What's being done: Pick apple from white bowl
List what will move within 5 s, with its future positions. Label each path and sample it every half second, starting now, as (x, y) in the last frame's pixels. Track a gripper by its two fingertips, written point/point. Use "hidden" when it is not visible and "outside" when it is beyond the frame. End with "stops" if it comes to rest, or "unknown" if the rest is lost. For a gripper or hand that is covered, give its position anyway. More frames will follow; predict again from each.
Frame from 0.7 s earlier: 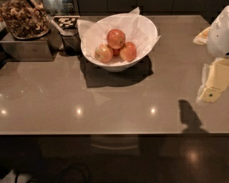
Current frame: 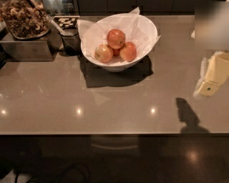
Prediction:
robot gripper: (197, 96)/(192, 36) (188, 83)/(183, 26) (180, 70)/(175, 17) (168, 59)/(163, 11) (151, 54)/(145, 11) (137, 50)/(129, 11) (130, 48)/(122, 12) (125, 48)/(118, 13) (118, 48)/(111, 15) (117, 49)/(112, 17) (118, 50)/(114, 20)

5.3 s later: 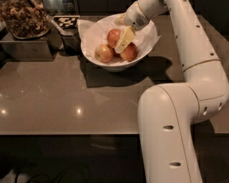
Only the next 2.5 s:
red apple: (116, 39) (116, 39) (116, 38) (115, 38) (114, 32) (113, 27)
red apple: (128, 51) (128, 51) (128, 51) (128, 52) (124, 55) (121, 59)
robot gripper: (117, 51)/(115, 22) (115, 52)/(114, 26) (111, 48)/(114, 29) (110, 48)/(113, 29) (109, 43)/(112, 23) (109, 38)/(112, 18)

